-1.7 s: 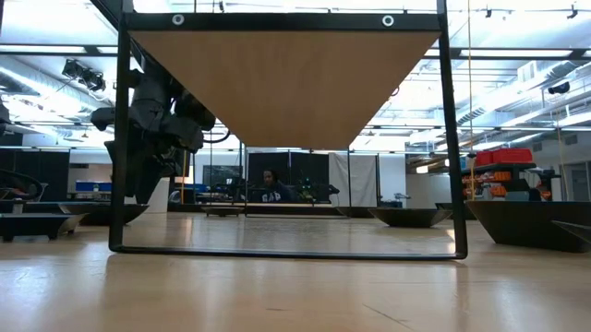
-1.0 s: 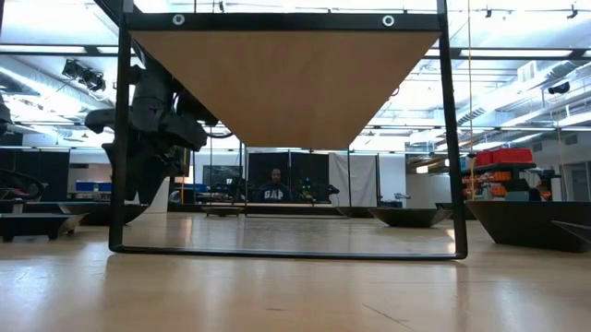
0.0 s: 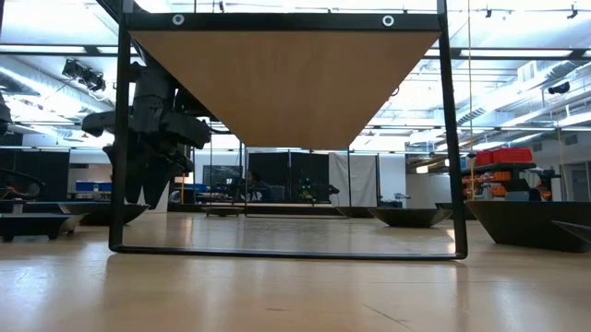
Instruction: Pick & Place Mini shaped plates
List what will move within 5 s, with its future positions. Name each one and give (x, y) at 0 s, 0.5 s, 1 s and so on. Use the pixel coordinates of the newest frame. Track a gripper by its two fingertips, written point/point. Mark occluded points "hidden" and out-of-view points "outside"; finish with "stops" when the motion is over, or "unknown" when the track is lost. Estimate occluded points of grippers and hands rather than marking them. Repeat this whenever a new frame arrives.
black shallow mini plate: (102, 213) (102, 213) (102, 213) (102, 213) (102, 213) (101, 213) (102, 213) (104, 196) (130, 133) hidden hidden
black robot gripper: (132, 204)/(151, 208) (131, 205)/(152, 209) (133, 200)/(153, 207) (125, 202)/(149, 207) (115, 208)/(134, 211) (119, 209)/(129, 211) (120, 209)/(127, 211) (121, 188)/(127, 191) (143, 127)/(150, 130) outside outside

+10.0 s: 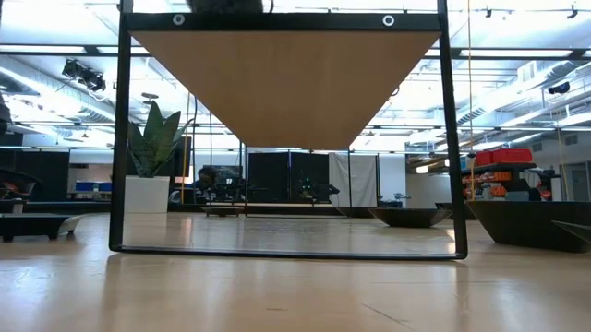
black robot gripper: outside outside (211, 134)/(220, 127) (208, 160)/(218, 156) (210, 187)/(221, 179) (209, 196)/(217, 191) (212, 202)/(223, 198) (200, 202)/(214, 199) (190, 163)/(207, 157) (185, 147)/(205, 140) (187, 165)/(209, 161)

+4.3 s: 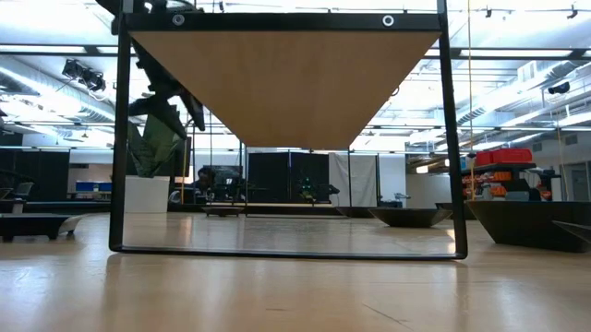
black robot gripper: (184, 140)/(203, 131) (186, 158)/(207, 152) (189, 176)/(212, 174) (191, 194)/(216, 196) (193, 203)/(217, 202) (195, 213)/(217, 208) (200, 213)/(219, 207) (204, 215)/(221, 211) (206, 217)/(218, 214) (209, 217)/(216, 214) (209, 215)/(213, 213)

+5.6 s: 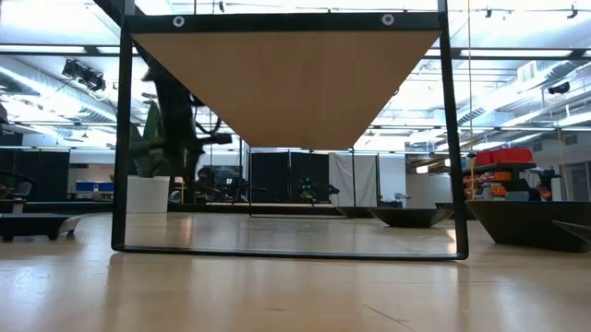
black footed mini plate: (201, 189) (183, 141) hidden hidden hidden hidden hidden (263, 7) (266, 9) (270, 12) (274, 15)
black robot gripper: (188, 192)/(193, 190) (178, 143)/(183, 141) outside outside outside outside outside (237, 14)/(239, 4) (240, 16)/(241, 5) (243, 20)/(245, 8) (247, 23)/(249, 11)

